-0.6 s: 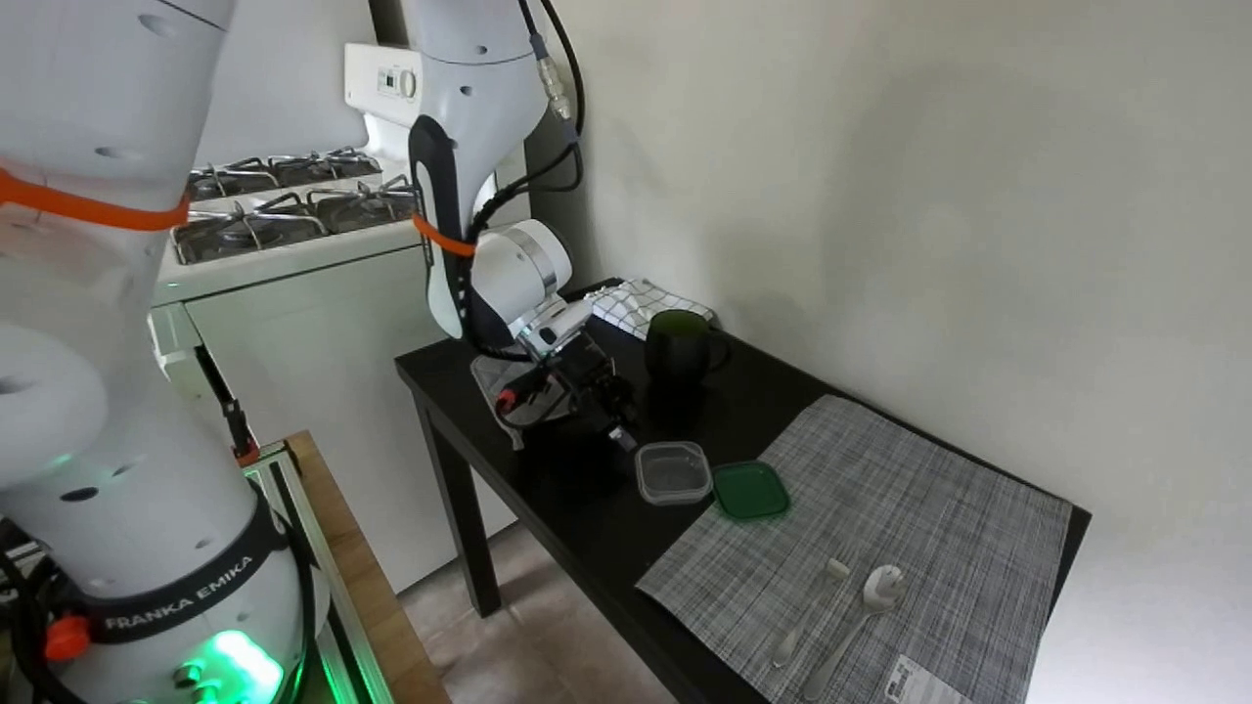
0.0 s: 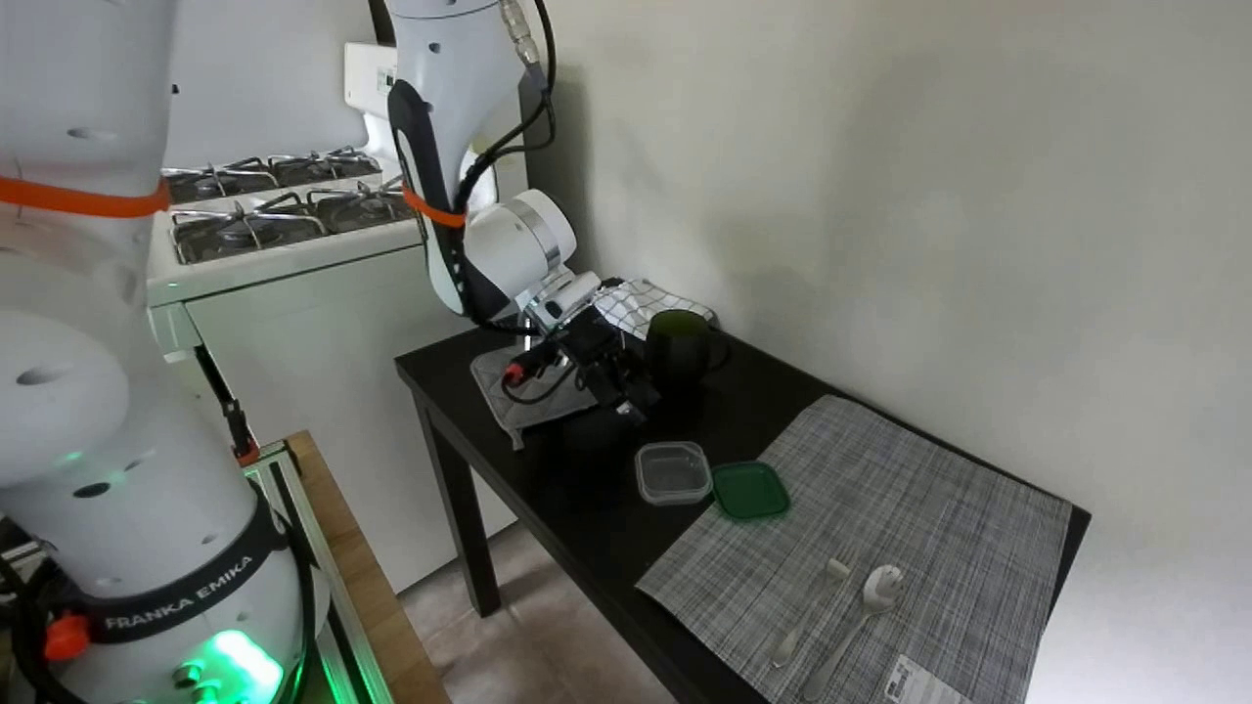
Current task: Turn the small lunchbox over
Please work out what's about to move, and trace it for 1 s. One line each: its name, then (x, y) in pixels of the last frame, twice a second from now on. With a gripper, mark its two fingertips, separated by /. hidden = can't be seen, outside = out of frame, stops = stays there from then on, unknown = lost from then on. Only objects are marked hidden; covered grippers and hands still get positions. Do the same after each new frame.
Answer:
gripper: (645, 420)/(657, 399) (624, 413)/(639, 389) (623, 411)/(631, 380)

